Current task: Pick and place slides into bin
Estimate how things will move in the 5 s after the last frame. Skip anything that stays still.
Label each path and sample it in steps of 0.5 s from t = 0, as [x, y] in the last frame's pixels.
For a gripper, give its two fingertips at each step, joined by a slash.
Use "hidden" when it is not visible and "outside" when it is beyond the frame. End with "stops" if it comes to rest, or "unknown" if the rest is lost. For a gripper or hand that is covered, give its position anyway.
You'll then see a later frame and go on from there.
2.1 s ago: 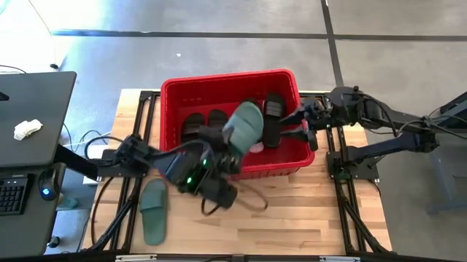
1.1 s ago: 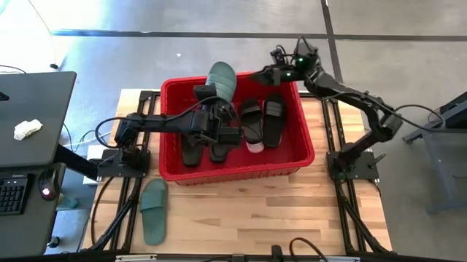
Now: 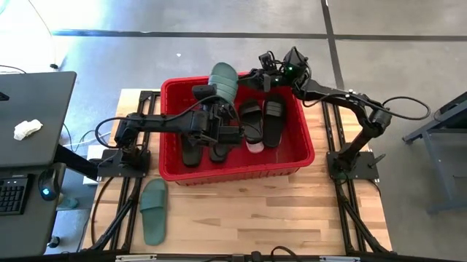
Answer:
green slide sandal: [221, 97] [223, 99] [225, 100] [227, 98] [232, 91] [226, 104] [220, 116] [217, 125] [217, 129] stops
left gripper: [216, 86]/[219, 93] [218, 88]/[221, 95] [220, 90]/[223, 96] [215, 88]/[222, 97] [204, 86]/[216, 98] [202, 89]/[212, 100] [200, 93]/[208, 102] [200, 96]/[207, 105] [206, 101]/[211, 110] [208, 104]/[213, 112] [208, 105]/[213, 112]
right gripper: [235, 79]/[239, 84] [235, 78]/[238, 83] [234, 77]/[237, 82] [236, 74]/[238, 77] [241, 68]/[243, 71] [232, 79]/[234, 82] [222, 90]/[224, 93] [217, 99]/[219, 102] [217, 103]/[219, 106] stops

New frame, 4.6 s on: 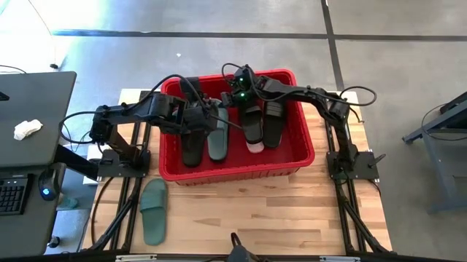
left gripper: [208, 104]/[213, 112] [208, 105]/[213, 112] [209, 107]/[214, 112] [209, 108]/[214, 113] [209, 108]/[214, 113] [208, 107]/[213, 112] [208, 106]/[213, 111] [204, 108]/[208, 115] [186, 152]/[185, 159] [167, 196]/[160, 203] [154, 201]/[152, 212]
right gripper: [217, 104]/[220, 107] [217, 104]/[220, 109] [217, 104]/[220, 111] [217, 103]/[221, 109] [219, 99]/[222, 106] [221, 96]/[224, 102] [226, 88]/[230, 94] [241, 92]/[246, 97] [256, 98]/[261, 104] [268, 103]/[272, 111] [267, 108]/[271, 118]

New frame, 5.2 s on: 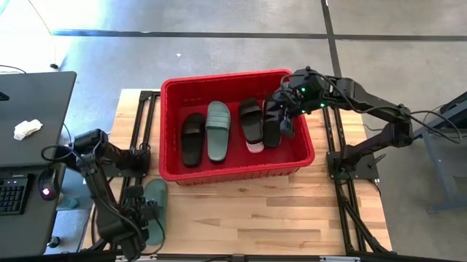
green slide sandal: [154, 211] [154, 211] [156, 212] [160, 215] [164, 227] [173, 231] [183, 221] stops
left gripper: [149, 203]/[148, 215] [147, 201]/[148, 209] [148, 201]/[149, 206] [151, 203]/[153, 209] [155, 216]/[157, 222] [171, 213]/[166, 229] [194, 188]/[180, 214] [172, 205]/[170, 226] [173, 221]/[174, 237] [174, 215]/[180, 228] [177, 213]/[185, 222]
right gripper: [267, 111]/[271, 120] [267, 111]/[271, 121] [267, 110]/[271, 121] [267, 110]/[271, 120] [266, 112]/[270, 122] [262, 114]/[265, 124] [258, 118]/[261, 127] [263, 126]/[266, 136] [260, 119]/[263, 128] stops

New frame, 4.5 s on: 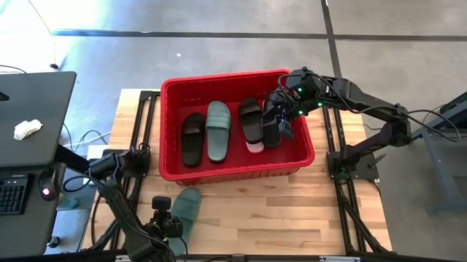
green slide sandal: [183, 221] [183, 221] [184, 220] [182, 221] [190, 247] [206, 239] [208, 180] [211, 122] [207, 104] [198, 113] [190, 122]
left gripper: [174, 215]/[180, 228] [177, 213]/[185, 222] [179, 213]/[186, 218] [180, 214]/[185, 217] [189, 238]/[193, 241] [204, 228]/[207, 234] [206, 171]/[209, 177] [209, 114]/[212, 121] [205, 96]/[208, 102] [197, 103]/[200, 109] [188, 111]/[191, 116]
right gripper: [260, 117]/[263, 127] [260, 117]/[263, 127] [260, 117]/[263, 127] [260, 117]/[263, 127] [260, 118]/[263, 127] [266, 125]/[269, 135] [262, 112]/[266, 121] [258, 98]/[264, 106] [252, 87]/[258, 93] [243, 77]/[249, 82] [235, 67]/[241, 71]

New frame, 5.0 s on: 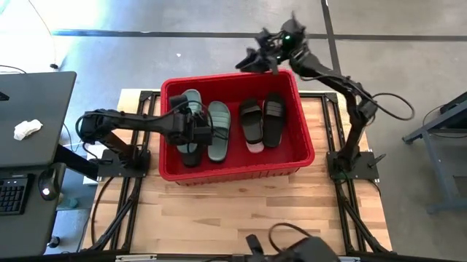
left gripper: [188, 111]/[191, 116] [190, 113]/[193, 119] [191, 116]/[194, 122] [191, 116]/[194, 122] [191, 117]/[195, 123] [190, 114]/[198, 122] [196, 104]/[206, 115] [196, 96]/[203, 106] [196, 88]/[196, 97] [195, 81]/[190, 88] [171, 84]/[167, 90]
right gripper: [235, 67]/[241, 71] [263, 78]/[268, 82] [262, 86]/[268, 89] [262, 87]/[268, 89] [263, 87]/[268, 90] [263, 87]/[269, 90] [263, 87]/[269, 90] [277, 88]/[282, 91] [294, 88]/[299, 92] [311, 88]/[316, 93] [322, 85]/[326, 90]

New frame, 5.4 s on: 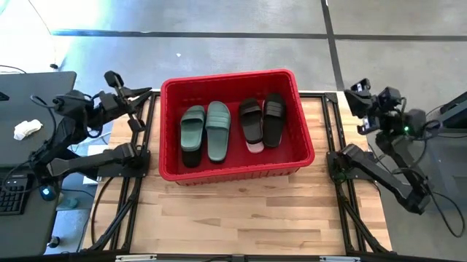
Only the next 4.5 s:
left gripper: [152, 88]/[150, 94] [158, 92]/[155, 98] [152, 97]/[150, 102] [147, 101]/[145, 106] [145, 105]/[143, 110] [144, 108]/[142, 113] [148, 110]/[146, 114] [163, 115]/[162, 119] [168, 117]/[167, 121] [167, 114]/[166, 117]
right gripper: [344, 91]/[347, 95] [339, 104]/[342, 109] [332, 108]/[335, 113] [325, 113]/[328, 117] [324, 114]/[328, 119] [326, 115]/[330, 119] [329, 114]/[331, 119] [315, 119]/[318, 123] [304, 127]/[306, 131] [300, 130]/[303, 133]

